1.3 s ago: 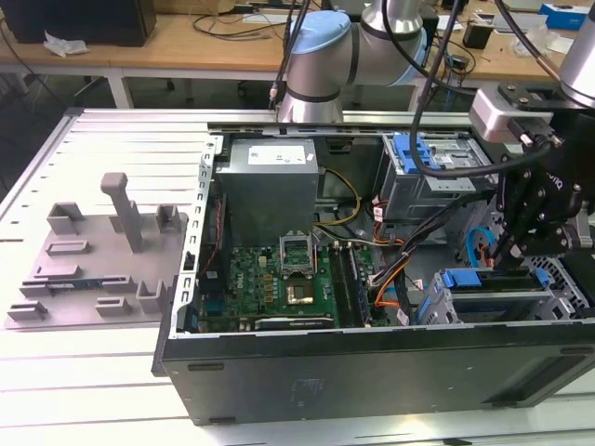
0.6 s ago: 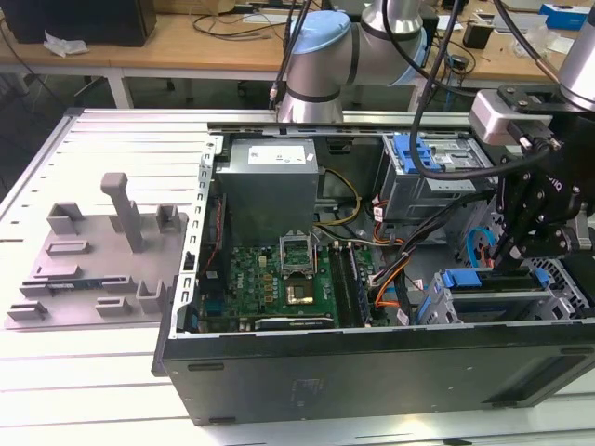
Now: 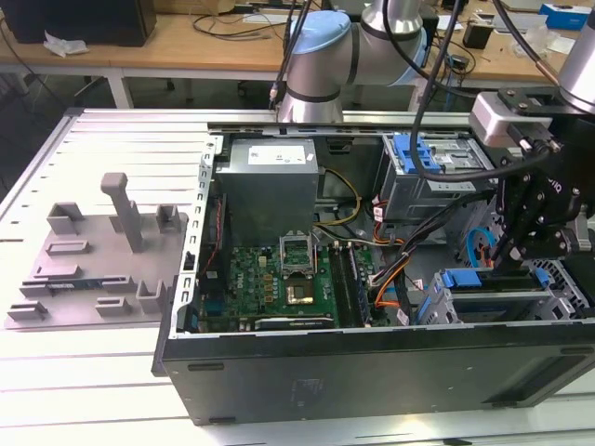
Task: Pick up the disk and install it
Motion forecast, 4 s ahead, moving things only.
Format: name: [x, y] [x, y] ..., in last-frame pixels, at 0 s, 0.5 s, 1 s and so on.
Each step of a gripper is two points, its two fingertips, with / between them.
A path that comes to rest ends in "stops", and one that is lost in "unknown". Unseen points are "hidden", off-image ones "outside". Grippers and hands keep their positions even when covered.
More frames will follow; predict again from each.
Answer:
gripper: [504, 260]/[507, 265] [504, 262]/[506, 267] [503, 264]/[506, 268] [503, 265]/[505, 269] [502, 266]/[504, 271] [502, 268]/[504, 273] [510, 251]/[515, 262] [515, 243]/[521, 253] [515, 242]/[521, 253]

